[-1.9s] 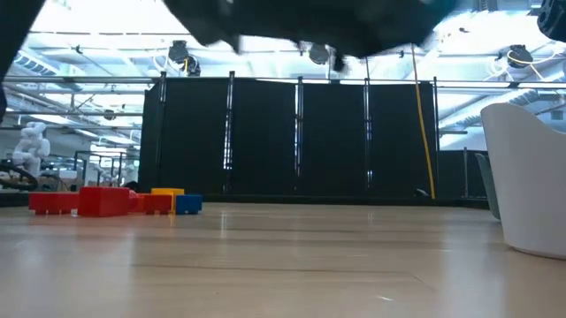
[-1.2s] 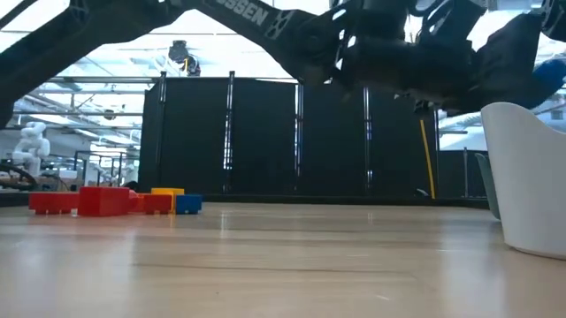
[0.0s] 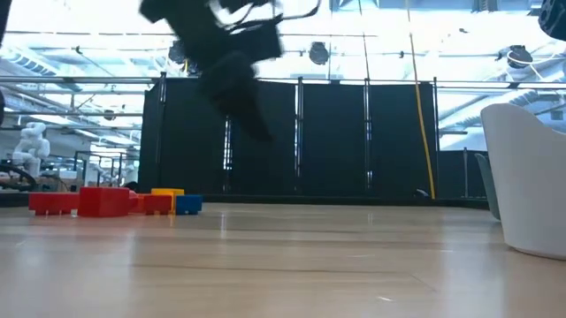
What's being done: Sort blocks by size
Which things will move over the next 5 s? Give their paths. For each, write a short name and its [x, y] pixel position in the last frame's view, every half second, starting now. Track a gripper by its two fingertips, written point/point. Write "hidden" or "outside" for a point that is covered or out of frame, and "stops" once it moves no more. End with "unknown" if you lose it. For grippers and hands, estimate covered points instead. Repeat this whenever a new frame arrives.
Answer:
large yellow block: [167, 201] [167, 201] [111, 200] [111, 200] [111, 200] [111, 200] [111, 200] [111, 200] [111, 200] [111, 200] [117, 200]
small red block: [157, 204] [157, 204] [143, 204] stops
large red block: [105, 201] [105, 201] [80, 202] stops
robot's left gripper: [271, 142]/[272, 146] [201, 193]/[202, 200] [186, 208]/[188, 214] [235, 172]/[239, 170] outside outside outside [347, 65]/[356, 62] [150, 121]/[167, 122] [108, 159]/[130, 161] [105, 183]/[129, 183]

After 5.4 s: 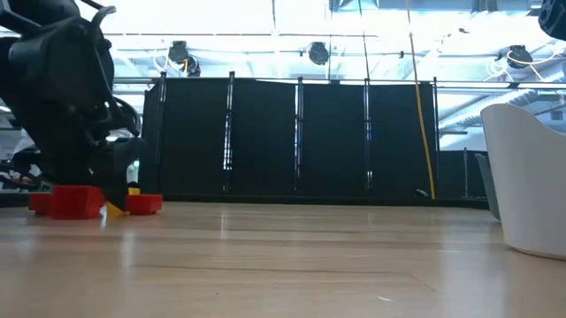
large yellow block: [122, 201] [128, 200] [146, 196] [188, 159] [287, 53] [399, 56] [503, 69] hidden hidden hidden hidden
robot's left gripper: [101, 205]/[125, 209] [110, 205]/[131, 209] [127, 201]/[128, 202] [165, 173]/[166, 173] [287, 55]/[287, 55] [394, 62]/[394, 62] [496, 87]/[497, 86] [501, 95]/[520, 85] [294, 126]/[289, 124] [160, 155]/[150, 157] [155, 167]/[140, 168]

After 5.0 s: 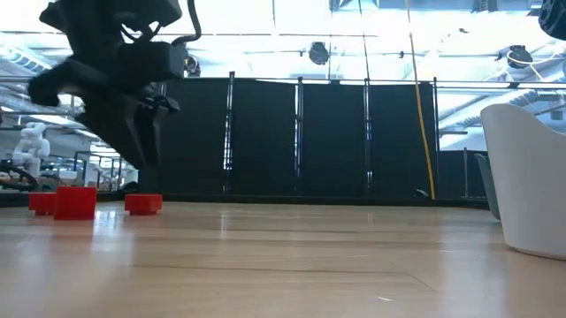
small red block: [143, 204] [143, 204] [143, 204] [143, 204] [143, 204] [143, 204] [170, 174] [290, 52] hidden hidden hidden
robot's left gripper: [155, 167]/[140, 168] [178, 160]/[170, 161] [169, 168]/[158, 167] [144, 193]/[124, 196] [161, 192]/[143, 196] [152, 220]/[135, 226] [167, 206]/[158, 209] [327, 36]/[329, 25] [510, 15]/outside [564, 31]/outside [403, 34]/[408, 28]

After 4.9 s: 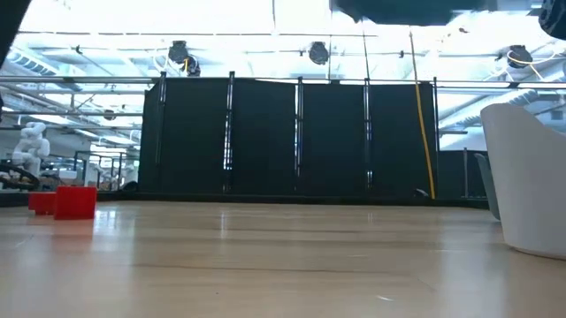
large red block: [75, 203] [75, 203] [75, 203] [75, 203] [77, 203] [88, 202] [98, 201] [116, 196] [255, 85] [420, 66] [539, 70]
robot's left gripper: [467, 23]/[494, 2] [194, 134]/[175, 142] [112, 157]/[72, 164] [107, 157]/[55, 168] [100, 176]/[39, 188] [122, 182]/[68, 194] [120, 205]/[68, 214] [101, 217]/[75, 222] [278, 89]/[275, 90] [419, 70]/[429, 66] outside

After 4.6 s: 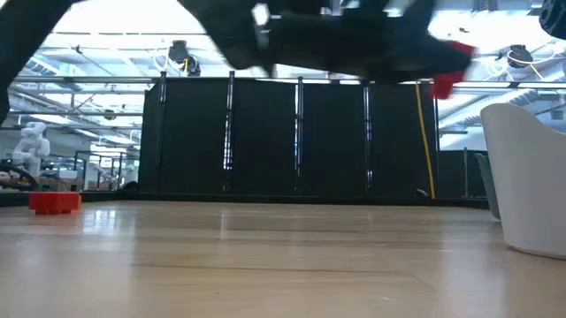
large red block: [450, 70] [562, 71] hidden hidden hidden hidden hidden hidden hidden hidden hidden
small red block: [53, 203] [53, 203] [53, 203] [53, 203] [53, 203] [53, 203] [53, 203] [54, 203] [55, 203] [119, 179] [292, 77]
robot's left gripper: [455, 63]/[470, 58] outside [540, 93]/outside [456, 71]/[459, 76] [259, 184]/[242, 189] [107, 156]/[91, 159] [80, 173]/[57, 175] [78, 185]/[45, 194] [73, 202]/[39, 214] [89, 196]/[75, 200] [305, 3]/outside

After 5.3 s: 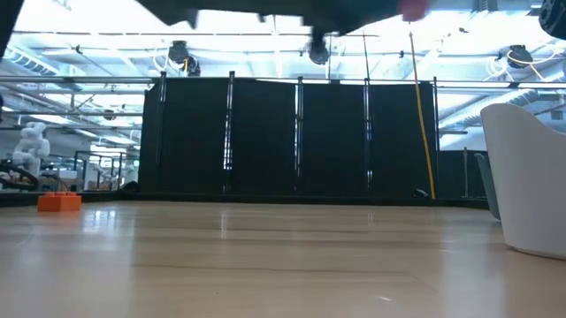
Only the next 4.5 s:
small red block: [413, 4] [564, 18] hidden hidden hidden hidden hidden hidden hidden hidden
small orange block: [59, 202] [59, 202] [59, 202] [59, 202] [59, 202] [59, 202] [59, 202] [60, 202] [112, 185] [271, 51]
robot's left gripper: outside outside outside [332, 25]/[331, 22] [108, 117]/[115, 122] [62, 156]/[81, 163] [52, 184]/[77, 188] [45, 202]/[72, 210] [58, 203]/[74, 208] [269, 69]/[279, 51]

